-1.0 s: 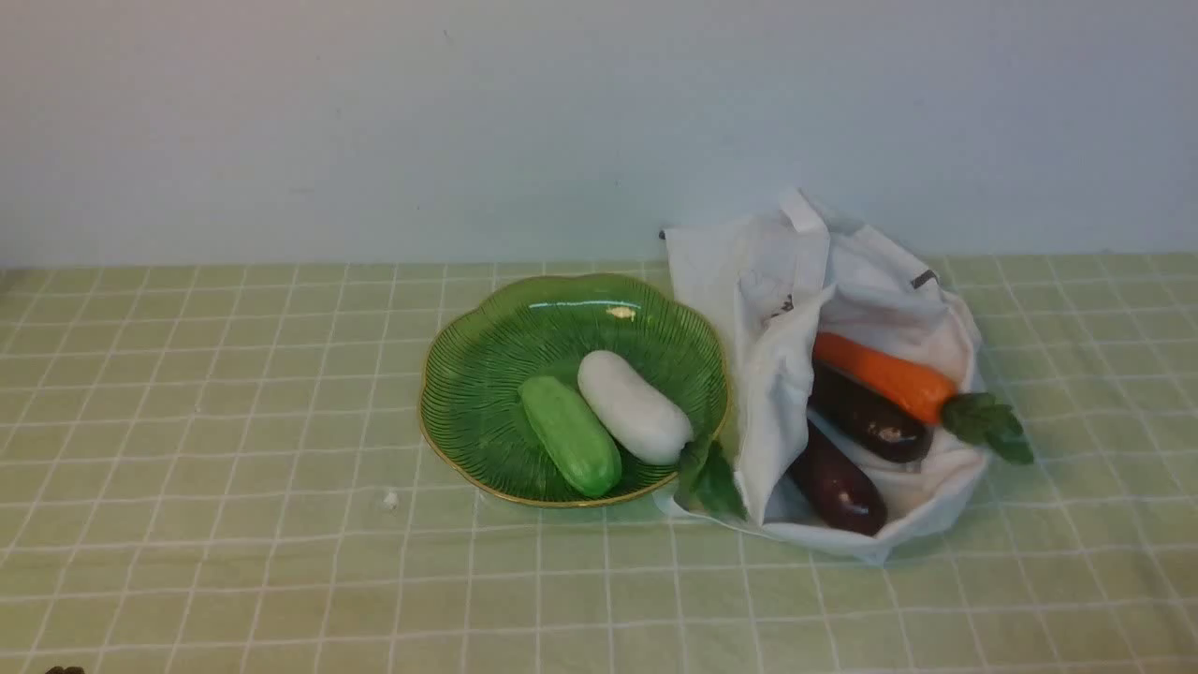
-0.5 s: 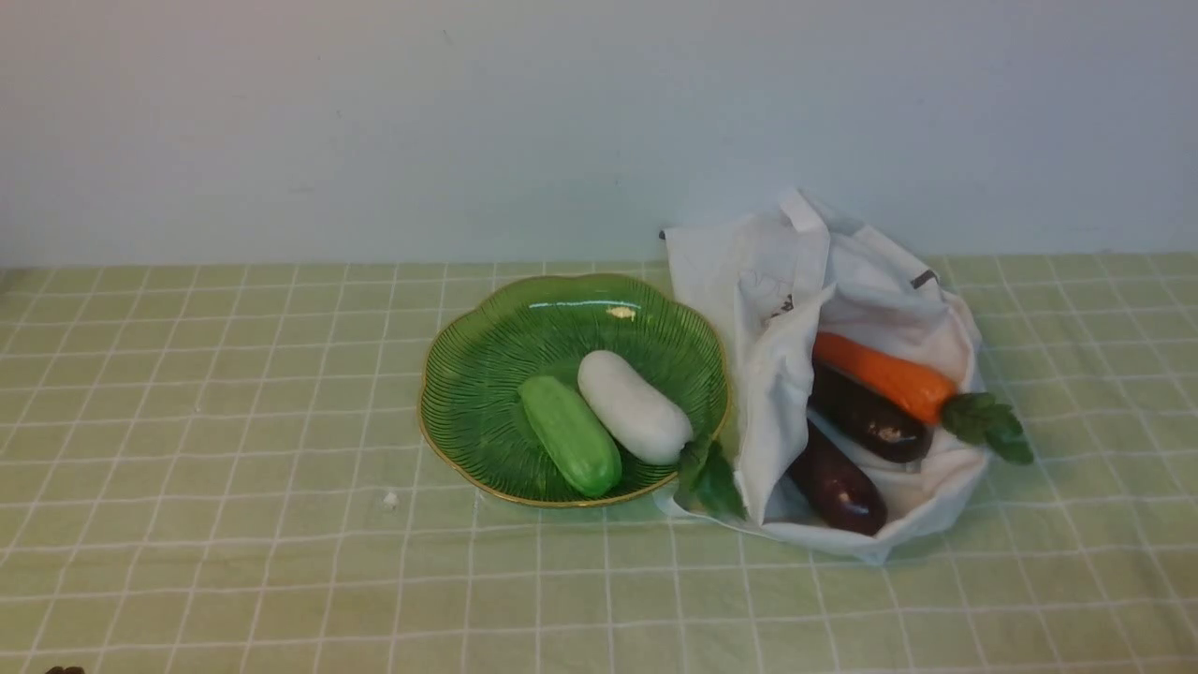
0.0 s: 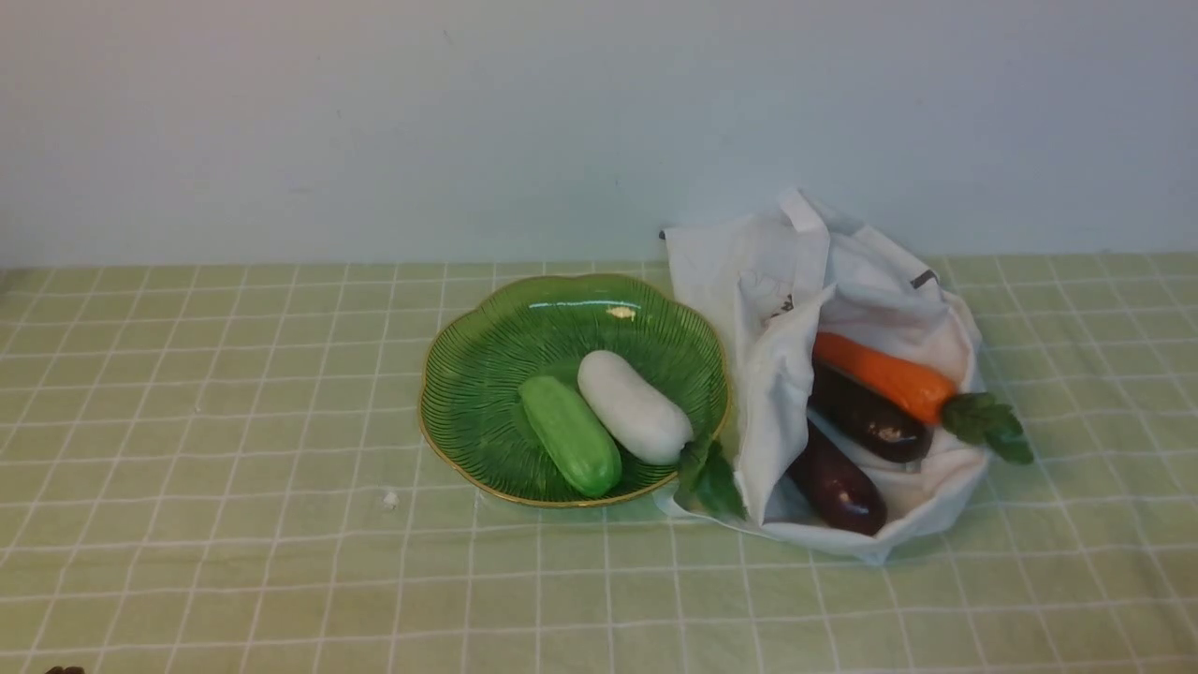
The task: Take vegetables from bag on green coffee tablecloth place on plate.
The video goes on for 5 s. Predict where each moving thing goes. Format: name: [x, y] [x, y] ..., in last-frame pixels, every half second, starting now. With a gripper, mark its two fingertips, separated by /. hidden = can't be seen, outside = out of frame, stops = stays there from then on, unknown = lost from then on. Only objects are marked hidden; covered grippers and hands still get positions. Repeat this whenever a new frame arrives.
orange carrot with green leaves: [912, 389] [912, 389] [912, 389] [912, 389] [912, 389] [912, 389] [919, 385] [870, 361] [709, 328] [673, 373] [637, 418]
robot's right gripper: outside outside outside outside [996, 444]/[1020, 443] [913, 361]/[963, 349] [892, 405]/[930, 392] [1008, 399]/[1056, 387] [717, 347]/[764, 334] [597, 422]/[641, 411] [614, 372]/[690, 357]

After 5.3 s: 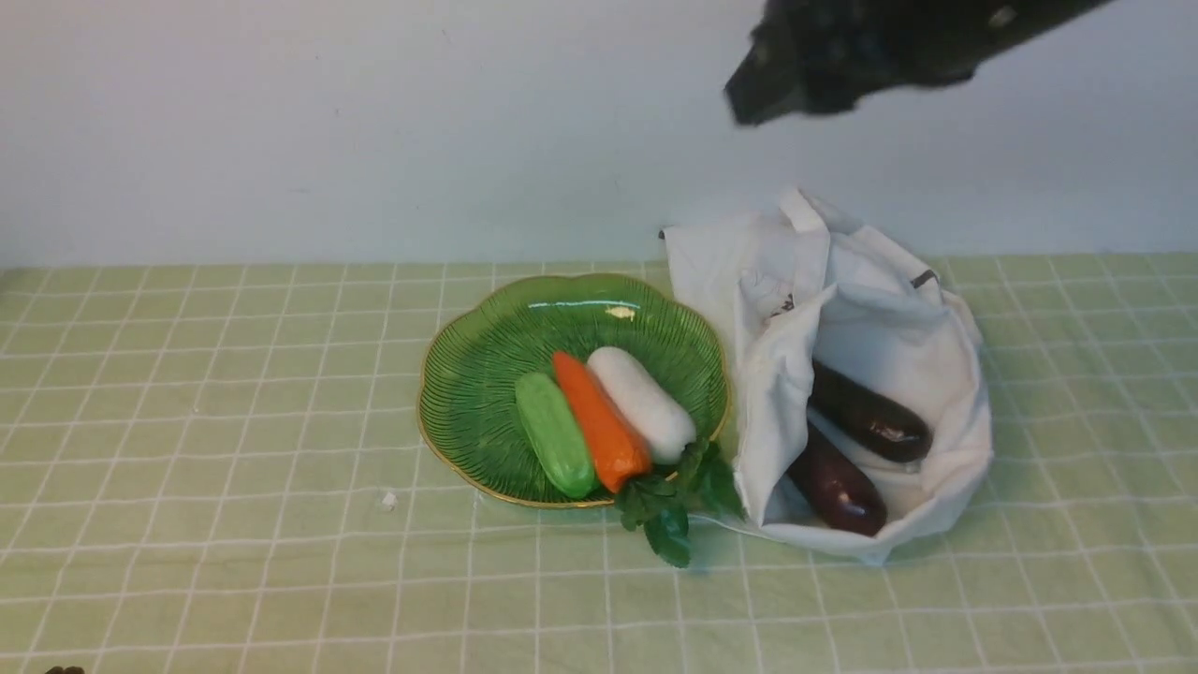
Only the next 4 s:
robot's right gripper: [739, 108]/[809, 92] outside outside outside outside outside outside outside outside

